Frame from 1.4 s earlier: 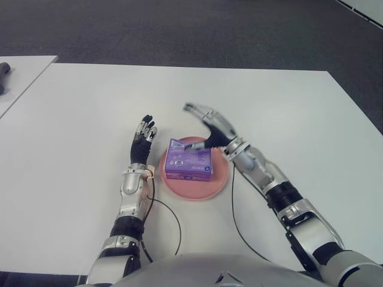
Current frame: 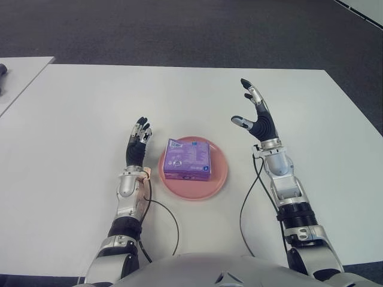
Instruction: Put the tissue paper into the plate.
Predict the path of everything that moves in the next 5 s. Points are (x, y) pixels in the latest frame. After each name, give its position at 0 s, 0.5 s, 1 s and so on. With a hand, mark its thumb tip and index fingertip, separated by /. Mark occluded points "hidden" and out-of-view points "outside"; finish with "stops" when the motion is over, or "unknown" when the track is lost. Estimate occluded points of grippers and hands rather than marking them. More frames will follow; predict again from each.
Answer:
left robot hand: (149, 129)/(145, 118) (150, 129)/(146, 119) (150, 129)/(146, 118) (149, 129)/(146, 118) (149, 128)/(145, 118) (149, 128)/(145, 117) (147, 127)/(144, 116) (145, 125)/(141, 113) (143, 123)/(139, 110) (142, 121)/(136, 108) (142, 121)/(136, 108)
right robot hand: (232, 119)/(242, 80) (228, 125)/(240, 91) (227, 128)/(239, 95) (227, 128)/(239, 95) (227, 127)/(239, 94) (227, 127)/(239, 93) (226, 126)/(239, 92) (224, 126)/(237, 92) (222, 127)/(235, 92) stops

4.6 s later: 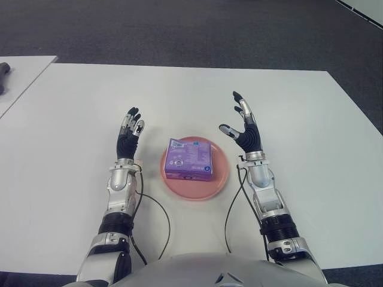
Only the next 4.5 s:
right robot hand: (220, 127)/(234, 92) (219, 127)/(234, 92) (219, 127)/(233, 92) (218, 127)/(232, 93) (216, 127)/(231, 93) (215, 127)/(230, 93) (219, 127)/(235, 97) (231, 126)/(250, 105) (244, 125)/(265, 114) (251, 124)/(274, 119)

